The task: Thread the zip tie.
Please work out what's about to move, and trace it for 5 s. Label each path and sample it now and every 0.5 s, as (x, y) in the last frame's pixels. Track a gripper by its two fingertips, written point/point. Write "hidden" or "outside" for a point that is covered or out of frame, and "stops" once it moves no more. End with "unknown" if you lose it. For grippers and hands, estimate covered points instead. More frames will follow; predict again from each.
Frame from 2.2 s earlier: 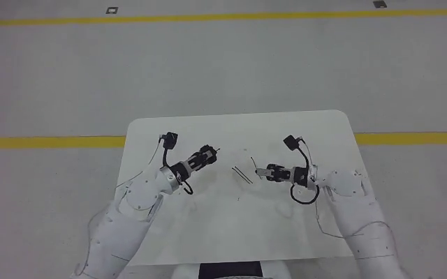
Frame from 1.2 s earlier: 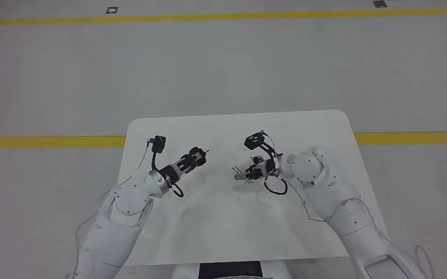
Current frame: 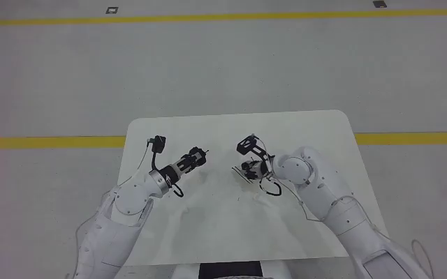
black zip tie: (244, 174) (244, 174) (243, 173) (242, 172) (242, 171) (242, 171) (242, 170) (244, 168) (249, 164) (254, 159) (254, 154)
right gripper: (245, 175)/(243, 168) (246, 175)/(244, 168) (245, 174)/(243, 167) (244, 173)/(243, 167) (243, 172)/(242, 167) (242, 172)/(242, 168) (242, 170)/(241, 168) (243, 169)/(242, 166) (247, 165)/(246, 162) (251, 159)/(251, 156) (252, 154)/(252, 152)

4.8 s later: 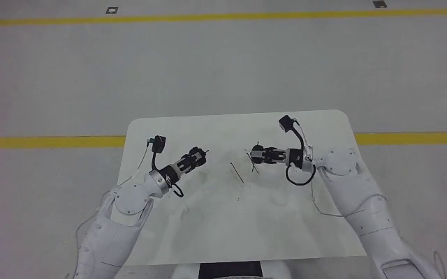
black zip tie: (197, 157) (206, 164) (213, 169) (213, 170) (215, 175) (215, 175) (215, 174) (216, 168) stops
black zip tie: (255, 157) (254, 150) (251, 145) (249, 144) (244, 150) (244, 150) (244, 150) (244, 149) (241, 146) (233, 149) (234, 149)
left gripper: (203, 153)/(203, 156) (212, 161)/(212, 163) (219, 165)/(219, 167) (219, 166)/(219, 169) (221, 171)/(221, 174) (221, 171)/(221, 174) (221, 169)/(222, 172) (222, 163)/(222, 166) stops
right gripper: (252, 157)/(252, 154) (251, 150)/(251, 148) (249, 146)/(249, 143) (246, 144)/(246, 142) (242, 150)/(242, 147) (242, 150)/(242, 147) (242, 150)/(242, 147) (242, 149)/(242, 146) (238, 146)/(239, 143) (230, 149)/(231, 146) (232, 149)/(233, 146)

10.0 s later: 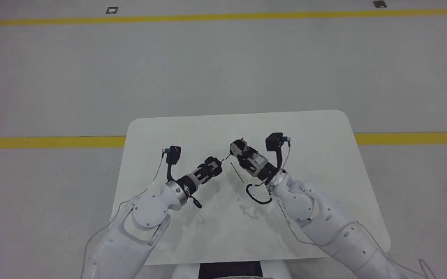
right gripper: (232, 149)/(233, 146) (232, 149)/(232, 146) (231, 149)/(232, 147) (230, 150)/(231, 147) (230, 150)/(231, 147) (229, 150)/(230, 147) (227, 152)/(228, 149) (226, 153)/(227, 150) stops

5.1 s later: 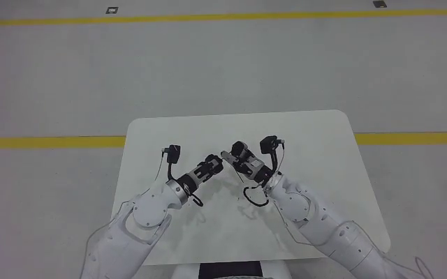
black zip tie: (214, 165) (217, 164) (219, 163) (220, 161) stops
black zip tie: (228, 154) (229, 154) (230, 152) (232, 148) (232, 145) (232, 145) (229, 142) stops
left gripper: (220, 161)/(221, 164) (223, 160)/(224, 163) (225, 158)/(226, 161) (226, 157)/(227, 160) stops
right gripper: (222, 153)/(234, 146) (233, 166)/(251, 149) (239, 175)/(262, 151) (240, 181)/(265, 153) (240, 183)/(267, 151) (234, 177)/(261, 145) (234, 175)/(263, 143) (230, 168)/(259, 137) (229, 167)/(253, 140) (230, 156)/(239, 145) (230, 154)/(235, 149)

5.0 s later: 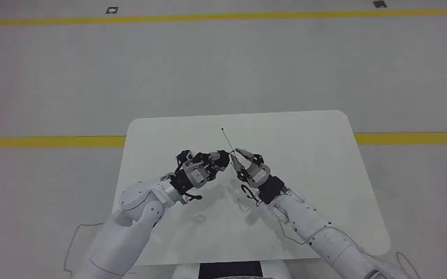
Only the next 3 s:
black zip tie: (222, 158) (222, 158) (223, 156) (225, 153) (222, 154) (218, 155) (210, 154)
black zip tie: (229, 142) (229, 146) (236, 148) (234, 151) (233, 153) (232, 155) (228, 153)
left gripper: (226, 155)/(228, 158) (226, 155)/(228, 158) (228, 151)/(230, 153) (230, 148)/(231, 151) (227, 149)/(228, 151) (222, 151)/(224, 153) (213, 150)/(215, 152)
right gripper: (230, 154)/(235, 149) (232, 151)/(233, 150) (233, 155)/(235, 153) (231, 158)/(232, 157) (242, 156)/(252, 150) (261, 151)/(284, 138) (285, 142)/(302, 139)

